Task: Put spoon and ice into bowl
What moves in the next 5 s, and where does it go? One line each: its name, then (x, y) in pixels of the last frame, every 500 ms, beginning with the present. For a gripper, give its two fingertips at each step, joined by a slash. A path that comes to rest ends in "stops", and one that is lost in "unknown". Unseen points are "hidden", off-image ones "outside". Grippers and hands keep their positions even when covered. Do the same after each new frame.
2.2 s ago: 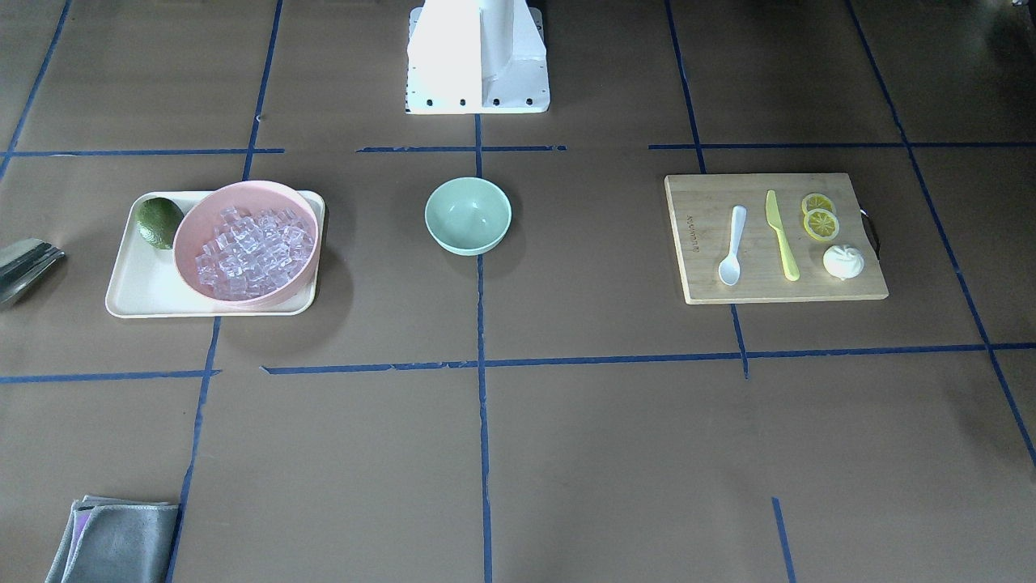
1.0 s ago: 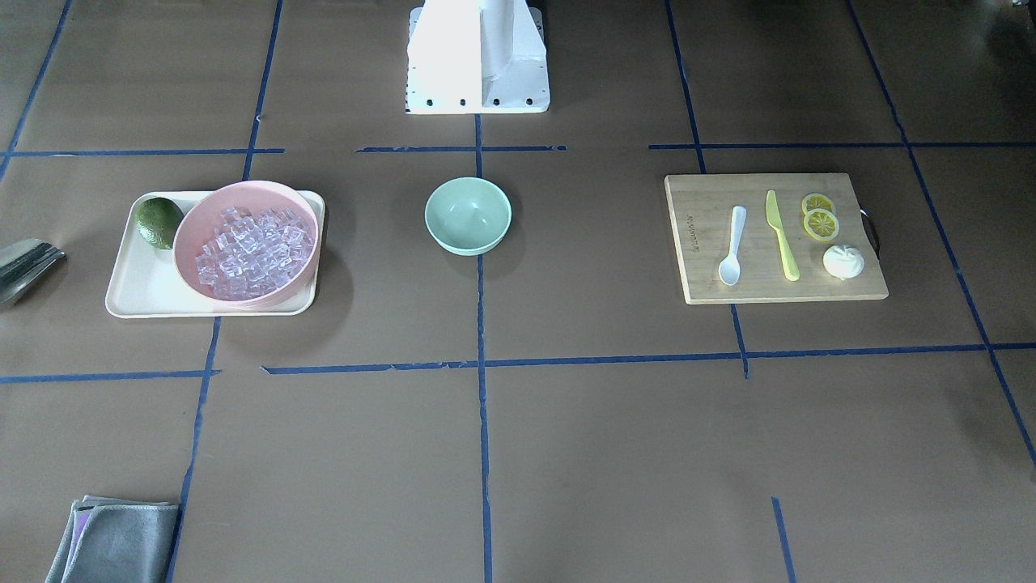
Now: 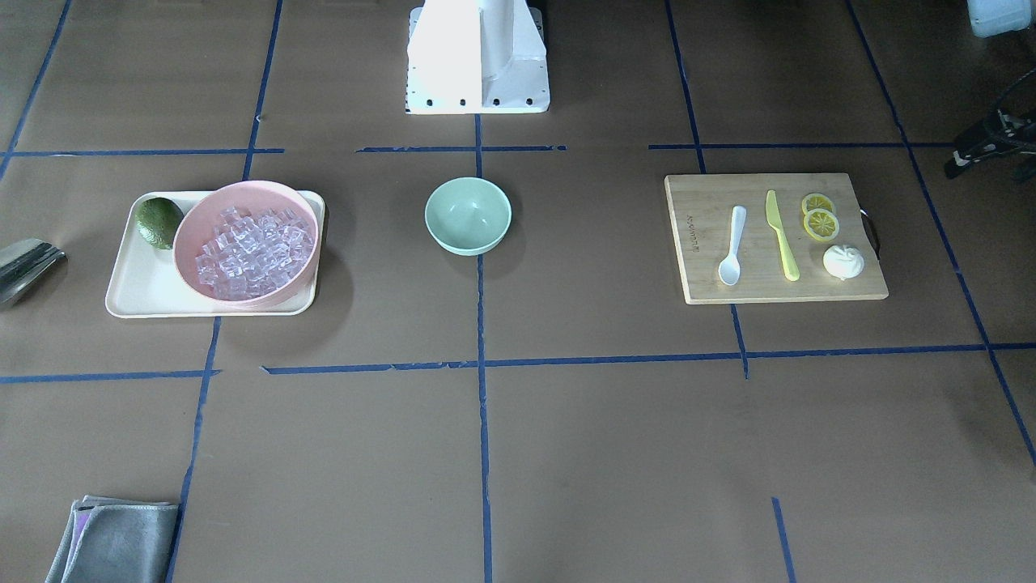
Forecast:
robot's left gripper: (1011, 182)/(949, 177) (883, 203)/(827, 202) (797, 223)/(745, 224) (760, 235)/(710, 236) (758, 240)/(711, 242) (753, 244)/(712, 246) (747, 244)/(714, 245) (744, 244)/(716, 245) (738, 245)/(725, 246) (737, 243)/(728, 243) (723, 224)/(714, 224)

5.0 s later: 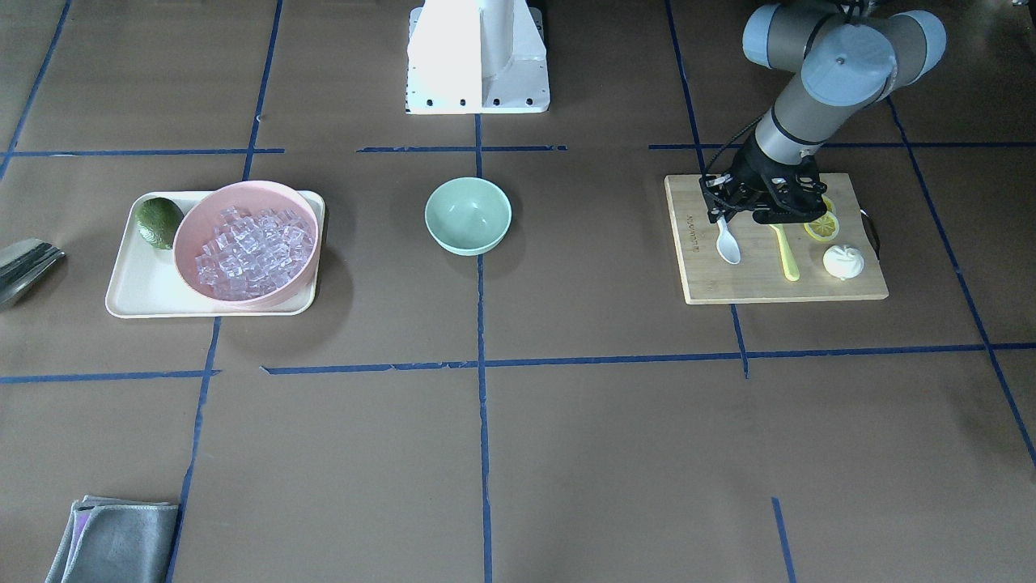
white plastic spoon: (724, 232) (619, 195) (552, 189) (496, 190) (471, 198) (466, 205) stops
robot's left gripper: (720, 222)/(711, 222) (622, 184)/(612, 185) (540, 159)/(531, 161) (493, 178)/(483, 180) (470, 187)/(460, 189) (474, 185)/(443, 189) (500, 173)/(443, 180) (597, 156)/(538, 159) (691, 137)/(626, 136) (757, 126)/(687, 125) (767, 125)/(697, 124)
robot's right gripper: outside outside outside outside (12, 173)/outside (47, 169)/outside (91, 173)/(25, 179) (185, 192)/(118, 198) (248, 216)/(184, 220) (277, 234)/(217, 241) (278, 236)/(223, 242)

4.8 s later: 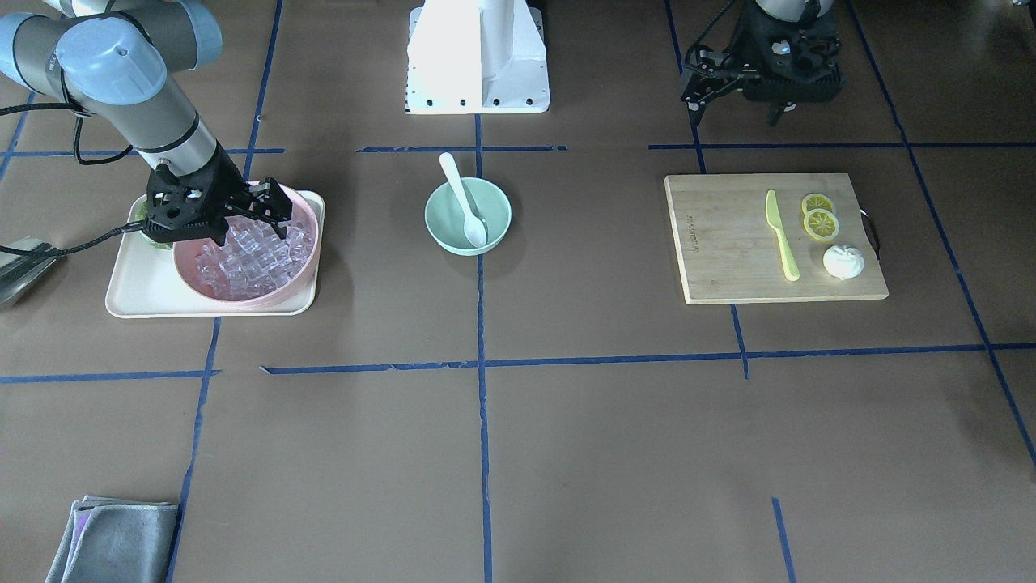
clear ice cube: (246, 241) (246, 241) (246, 241) (246, 241) (250, 239) (295, 216) (358, 202) (428, 207) (448, 224) (460, 232) (456, 225)
robot's left gripper: (765, 125)/(695, 124) (767, 125)/(697, 124) (767, 125)/(697, 125) (767, 125)/(697, 125) (766, 125)/(697, 124) (791, 129)/(719, 128) (895, 138)/(820, 130) (1005, 150)/(926, 138) (1034, 152)/(962, 138) outside/(967, 137) outside/(1000, 147)
robot's right gripper: (281, 236)/(223, 242) (275, 237)/(225, 242) (270, 240)/(225, 244) (264, 242)/(231, 245) (255, 242)/(236, 243) (283, 220)/(262, 222) (372, 201)/(351, 203) (451, 208)/(431, 210) (476, 203)/(457, 205) (485, 193)/(435, 199) (427, 186)/(362, 192)

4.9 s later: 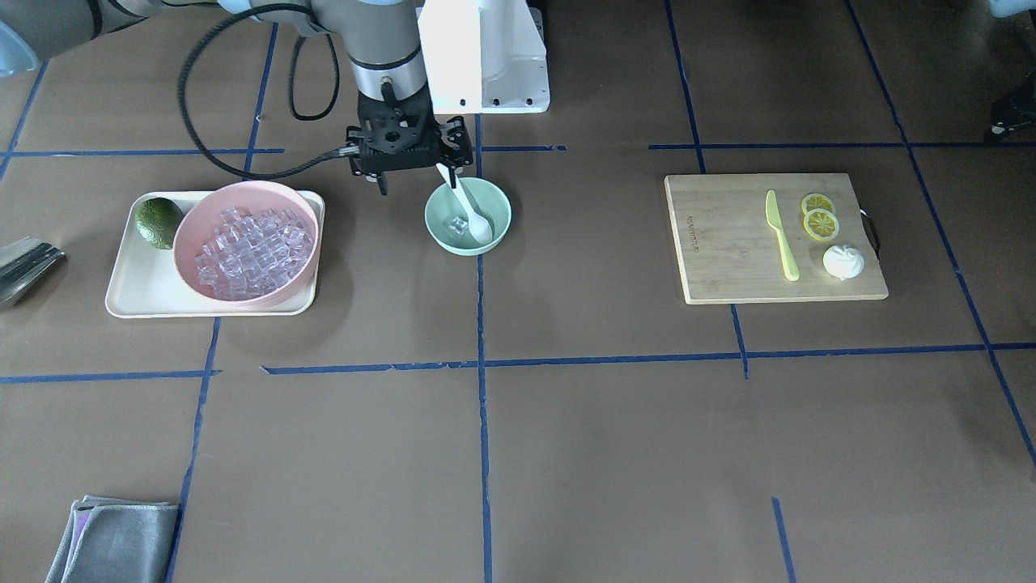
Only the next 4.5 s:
robot's left gripper: outside/(988, 143) outside outside outside stops
robot's right gripper: (453, 187)/(390, 193) (303, 193)/(229, 204) (109, 219)/(22, 233) outside outside outside outside stops

